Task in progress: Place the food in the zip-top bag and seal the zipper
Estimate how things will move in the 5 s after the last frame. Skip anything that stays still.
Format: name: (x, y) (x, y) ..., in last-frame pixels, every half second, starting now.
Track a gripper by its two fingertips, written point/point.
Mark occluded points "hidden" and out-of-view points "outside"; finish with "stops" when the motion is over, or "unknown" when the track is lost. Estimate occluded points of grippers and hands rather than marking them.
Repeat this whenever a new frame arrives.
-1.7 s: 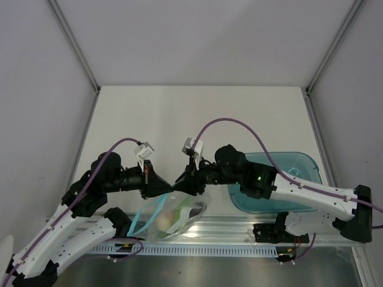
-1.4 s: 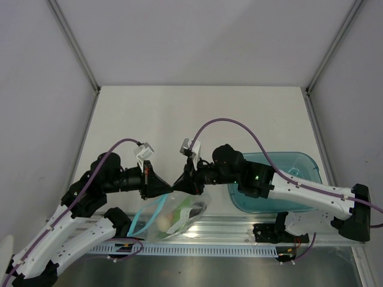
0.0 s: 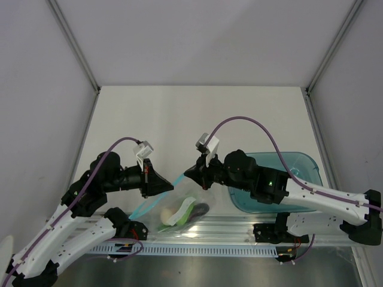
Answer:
clear zip-top bag with blue zipper: (175, 207) (180, 197) (187, 190) (196, 186) (200, 186) (198, 192) (190, 196) (183, 196) (179, 190) (182, 159) (195, 139)
purple eggplant: (197, 213) (199, 205) (202, 200) (206, 199) (209, 200) (207, 206) (201, 207) (198, 206) (196, 203) (194, 174) (211, 156)
light green vegetable: (185, 213) (186, 204) (189, 197) (195, 194) (198, 195) (195, 200) (189, 202) (187, 201) (188, 199) (186, 167) (203, 149)
dark green cucumber: (174, 227) (175, 217) (179, 209) (183, 206) (186, 207) (185, 212) (179, 214) (176, 214) (175, 213) (175, 183) (196, 166)
beige egg: (169, 215) (171, 206) (176, 199) (181, 195) (184, 195) (183, 199) (178, 202) (173, 203) (172, 202) (170, 174) (187, 157)
robot's left gripper: (174, 186)/(174, 186) (173, 186)/(173, 186) (174, 186)/(174, 186) (173, 186)/(173, 186) (173, 187)/(173, 187) (169, 185)/(175, 192) (174, 177)/(182, 187) (180, 186)/(185, 194) (176, 182)/(176, 182) (179, 158)/(179, 158) (196, 124)/(196, 124)
robot's right gripper: (185, 172)/(185, 172) (198, 164)/(198, 164) (210, 160)/(210, 160) (222, 157)/(222, 157) (227, 157)/(227, 157) (222, 161)/(222, 161) (205, 171)/(205, 171) (205, 168)/(205, 168) (199, 171)/(208, 164) (204, 169)/(218, 158) (207, 169)/(221, 159)

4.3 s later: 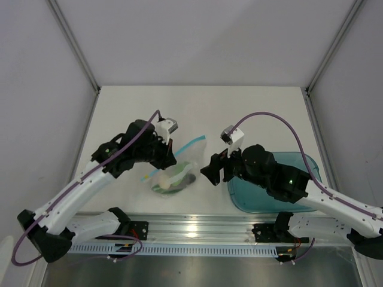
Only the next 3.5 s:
clear zip-top bag with blue zipper: (177, 167) (193, 141) (199, 135) (183, 139) (176, 144) (175, 147) stops
purple eggplant: (187, 181) (209, 159) (215, 150) (206, 141) (198, 140) (195, 140) stops
light green vegetable: (179, 174) (201, 152) (207, 145) (196, 141) (188, 139) (185, 138) stops
dark green cucumber: (167, 189) (191, 169) (206, 162) (199, 157) (192, 157) (190, 159) stops
beige egg: (164, 181) (184, 159) (194, 154) (190, 153) (188, 153) stops
robot's left gripper: (175, 162)/(175, 162) (190, 132)/(190, 132) (188, 131)/(188, 131) (165, 134)/(165, 134) (155, 145)/(156, 145) (145, 147)/(155, 139) (137, 146)/(151, 135) (170, 148)/(182, 147)
robot's right gripper: (201, 170)/(215, 159) (207, 168)/(221, 158) (207, 169)/(221, 159) (205, 169)/(218, 160) (205, 165)/(219, 159) (208, 162)/(222, 157) (212, 159)/(227, 156) (222, 159)/(241, 160)

